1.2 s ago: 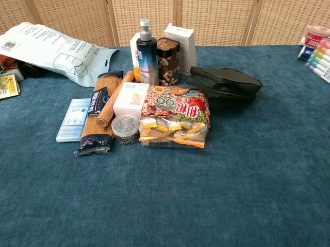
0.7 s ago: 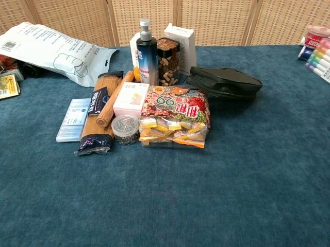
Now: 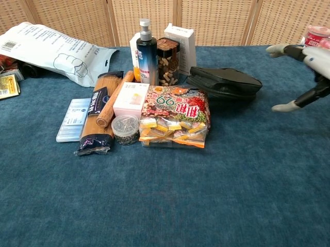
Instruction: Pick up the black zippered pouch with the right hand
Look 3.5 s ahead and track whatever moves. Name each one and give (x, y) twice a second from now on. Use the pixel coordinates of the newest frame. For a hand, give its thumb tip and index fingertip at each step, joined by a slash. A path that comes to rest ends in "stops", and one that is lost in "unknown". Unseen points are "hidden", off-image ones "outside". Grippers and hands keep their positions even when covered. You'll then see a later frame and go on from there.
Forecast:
black zippered pouch: (225, 84) (225, 84) (225, 84) (224, 84) (222, 84) (226, 76) (229, 46) (232, 10)
right robot hand: (273, 109)/(267, 50) (245, 111)/(242, 56) (231, 109)/(230, 56) (220, 105)/(222, 52) (214, 97)/(216, 60) (212, 77)/(220, 52) outside outside

